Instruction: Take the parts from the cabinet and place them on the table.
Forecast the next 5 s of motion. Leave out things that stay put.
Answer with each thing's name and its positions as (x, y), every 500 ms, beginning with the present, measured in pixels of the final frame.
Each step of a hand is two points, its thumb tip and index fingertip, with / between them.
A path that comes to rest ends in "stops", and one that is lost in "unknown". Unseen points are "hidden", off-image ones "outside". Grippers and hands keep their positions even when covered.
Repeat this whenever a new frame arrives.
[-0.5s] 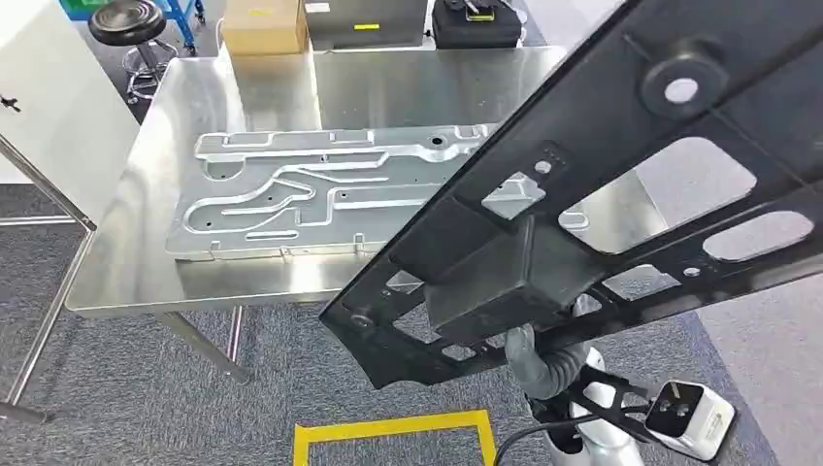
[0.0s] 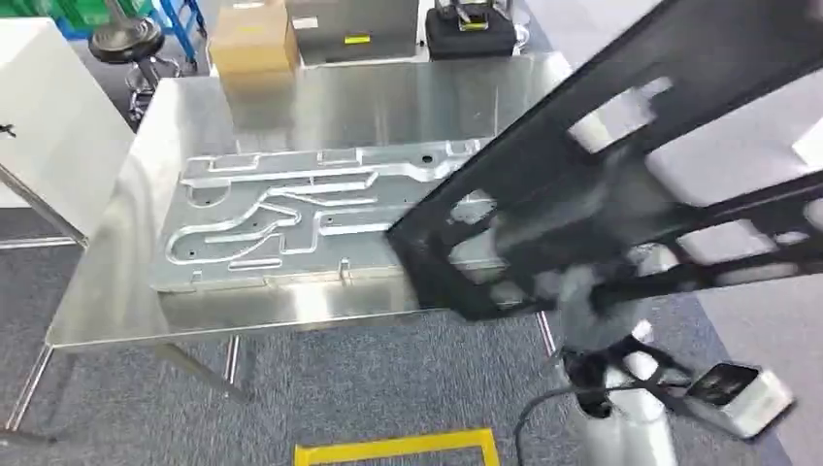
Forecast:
black plastic frame: (630, 167) (532, 159) (434, 151) (396, 170) (399, 206) (408, 235) (402, 229) (409, 230) (420, 234) (434, 225) (419, 200)
right robot hand: (574, 270)/(604, 229) (498, 220)/(522, 191) (422, 171)/(439, 152) (391, 172)/(404, 158) (390, 207)/(401, 195) (391, 243)/(386, 224) (368, 250)/(362, 180) (510, 286)/(542, 214) (694, 330)/(772, 268) (707, 401)/(775, 362) outside

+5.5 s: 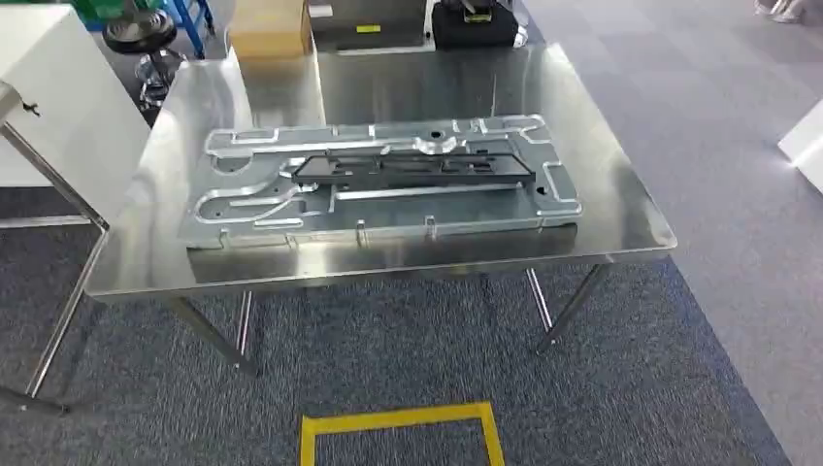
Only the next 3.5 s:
black plastic frame: (413, 169) (406, 140) (400, 115) (402, 87) (402, 75) (394, 62) (391, 56) (396, 55)

